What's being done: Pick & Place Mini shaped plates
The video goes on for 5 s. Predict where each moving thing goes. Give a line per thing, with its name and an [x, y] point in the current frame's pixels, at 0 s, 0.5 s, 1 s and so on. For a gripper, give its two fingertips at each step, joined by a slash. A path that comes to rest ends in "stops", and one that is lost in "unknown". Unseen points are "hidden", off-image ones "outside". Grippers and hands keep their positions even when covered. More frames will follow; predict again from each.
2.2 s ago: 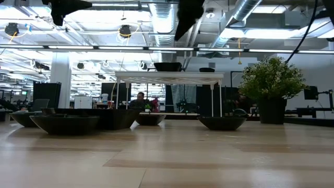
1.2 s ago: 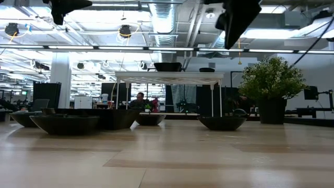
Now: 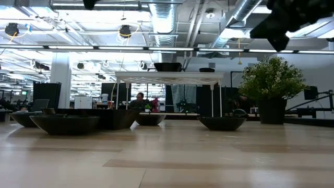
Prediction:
left gripper: outside outside outside [67, 84]/[77, 77] [75, 84]/[85, 76] [72, 92]/[84, 85] [71, 97]/[84, 91] [68, 102]/[80, 98] [64, 107]/[77, 103] [66, 108]/[79, 104] [69, 109]/[81, 104]
right gripper: [250, 33]/[250, 38] [252, 34]/[253, 39] [254, 35]/[255, 40] [255, 37]/[255, 41] stops

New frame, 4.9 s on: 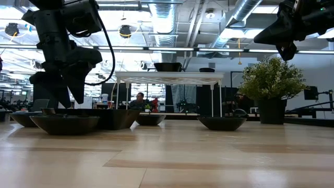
black square mini plate: [67, 118] [67, 118] [67, 118] [67, 118] [67, 118] [67, 118] [67, 118] [68, 117] [68, 111] [73, 96] [83, 75]
left gripper: [68, 109]/[81, 104] [69, 109]/[82, 104] [66, 111]/[79, 107] [63, 114]/[77, 111] [64, 115]/[77, 112] [62, 117]/[72, 115] [65, 116]/[71, 115] [69, 114]/[72, 113] [69, 105]/[72, 104] [74, 86]/[77, 85] [83, 63]/[86, 62]

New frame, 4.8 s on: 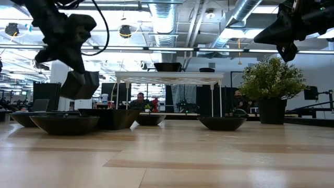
black square mini plate: [80, 85] [87, 59] [102, 35] [135, 18] [158, 21] [168, 29] [171, 38] [170, 46] [169, 55] stops
left gripper: [81, 74]/[83, 73] [87, 47]/[90, 46] [101, 23]/[104, 22] [132, 7]/[134, 6] [154, 14]/[156, 13] [162, 24]/[163, 23] [165, 34]/[166, 33] [164, 43]/[166, 42] [163, 52]/[165, 51] stops

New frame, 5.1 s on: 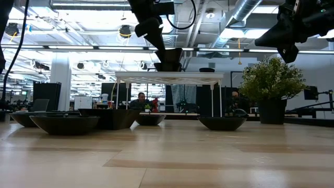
black square mini plate: [169, 56] [168, 66] stops
left gripper: [164, 54]/[165, 53] [163, 53]/[165, 52] [152, 22]/[155, 19] [129, 17]/[133, 12] [99, 31]/[102, 23] [78, 39]/[83, 29] [72, 36]/[82, 28] [79, 45]/[87, 35] [84, 66]/[92, 57] [81, 89]/[94, 86] [87, 100]/[99, 98]

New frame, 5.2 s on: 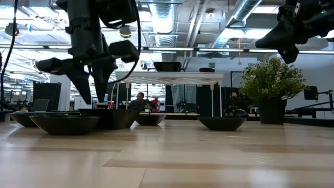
black square mini plate: [110, 119] [110, 119] [111, 119] [112, 119] [113, 119] [128, 72] [142, 25] [156, 10] [169, 17] [178, 26] [172, 46]
left gripper: [89, 104]/[101, 102] [89, 115]/[102, 113] [92, 114]/[103, 113] [94, 115]/[101, 114] [97, 115]/[100, 114] [112, 70]/[114, 69] [127, 25]/[129, 24] [141, 11]/[144, 10] [156, 18]/[158, 17] [166, 28]/[168, 26] [160, 45]/[162, 44]

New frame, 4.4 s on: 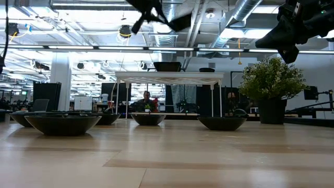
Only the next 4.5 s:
black square mini plate: [180, 22] [173, 42] [169, 55] [169, 59] [169, 62] [169, 62] [168, 65] stops
left gripper: [168, 24]/[169, 23] [162, 42]/[163, 41] [158, 54]/[159, 53] [157, 57]/[159, 56] [158, 60]/[160, 58] [158, 61]/[160, 57] [155, 53]/[161, 49] [149, 40]/[156, 35] [143, 27]/[152, 21] [123, 26]/[133, 21]

